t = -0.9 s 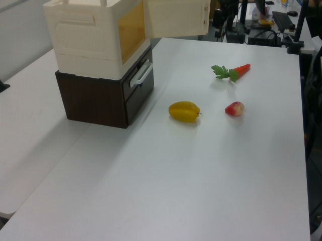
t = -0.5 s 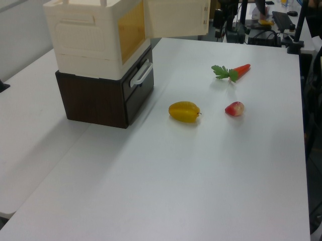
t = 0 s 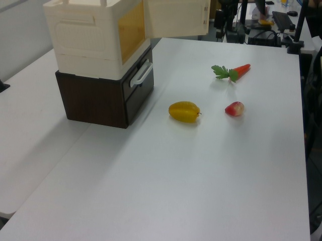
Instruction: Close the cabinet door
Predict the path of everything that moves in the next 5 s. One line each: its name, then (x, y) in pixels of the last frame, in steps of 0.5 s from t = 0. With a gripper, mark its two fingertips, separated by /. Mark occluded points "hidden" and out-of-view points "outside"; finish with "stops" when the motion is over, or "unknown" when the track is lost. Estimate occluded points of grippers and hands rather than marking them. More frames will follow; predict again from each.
cream cabinet door with orange handle: (178, 17) (178, 17) (178, 17) (178, 17) (178, 17) (178, 17) (178, 18) (177, 23) (169, 27) (155, 30) (142, 32)
gripper: (229, 30)/(219, 38) (228, 30)/(220, 39) (225, 35)/(224, 37) (233, 28)/(233, 28) (234, 10)/(234, 11) (214, 5)/(214, 5) (204, 13)/(204, 13) (202, 24)/(202, 24) (185, 29)/(185, 30) (163, 40)/(163, 40) (145, 44)/(144, 44)

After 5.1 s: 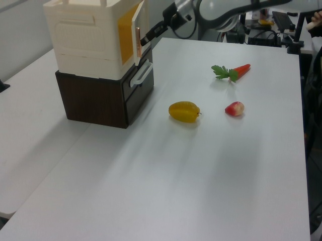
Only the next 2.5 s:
cream cabinet door with orange handle: (140, 32) (133, 31) stops
gripper: (141, 44)/(141, 44) (131, 45)/(131, 45) (128, 44)/(127, 44) (131, 37)/(131, 37) (176, 39)/(175, 39) (213, 37)/(208, 40)

